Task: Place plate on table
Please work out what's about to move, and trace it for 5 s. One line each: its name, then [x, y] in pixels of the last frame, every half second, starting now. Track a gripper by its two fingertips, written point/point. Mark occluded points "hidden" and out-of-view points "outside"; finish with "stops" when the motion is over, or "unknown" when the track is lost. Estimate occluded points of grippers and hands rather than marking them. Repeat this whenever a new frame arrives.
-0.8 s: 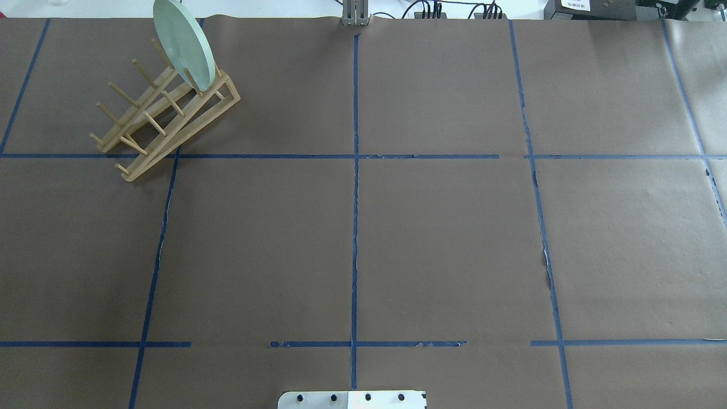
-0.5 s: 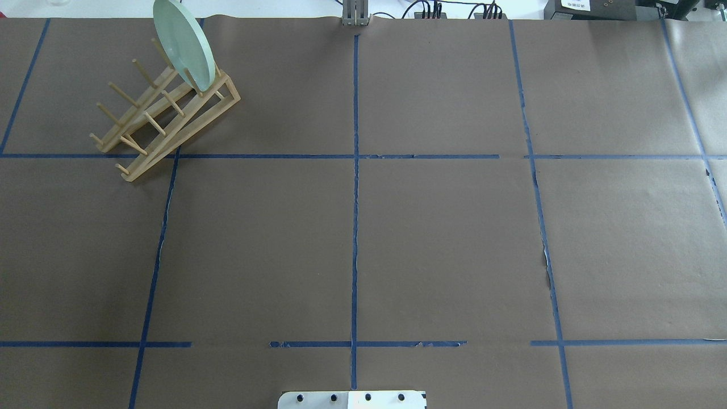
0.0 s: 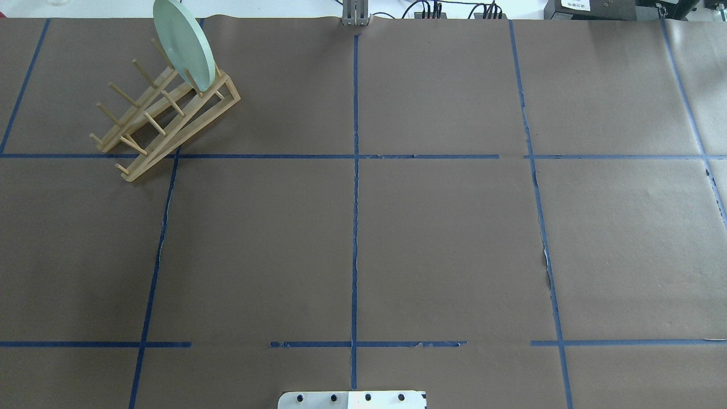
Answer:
pale green plate: [184, 43] [184, 43] [184, 43] [184, 43] [184, 43] [184, 43] [184, 43] [184, 43] [186, 38] [191, 27] [198, 24]
robot's left gripper: outside outside outside [36, 51]/[58, 19] [109, 26]/outside [146, 34]/outside [159, 32]/outside [167, 19]/outside [171, 6]/outside outside outside

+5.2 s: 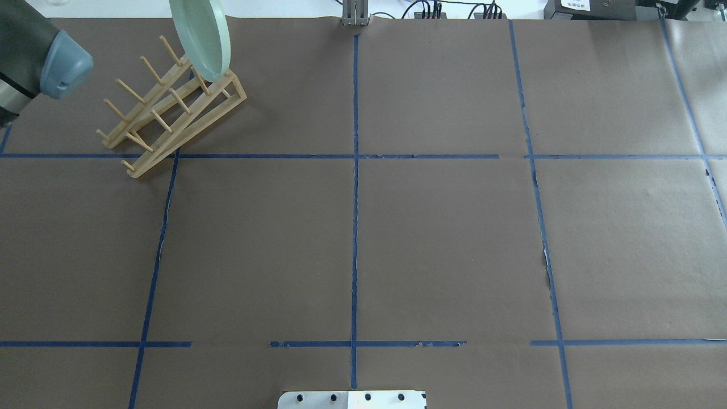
pale green plate: [200, 25] [217, 94] [234, 163] [247, 220] [250, 241] stops
robot's left gripper: outside [278, 62]/[279, 62] [287, 174]/[288, 173] [284, 219]/[285, 218] [283, 216]/[295, 212] [198, 134]/[245, 132] [2, 63]/[54, 77] outside outside outside outside

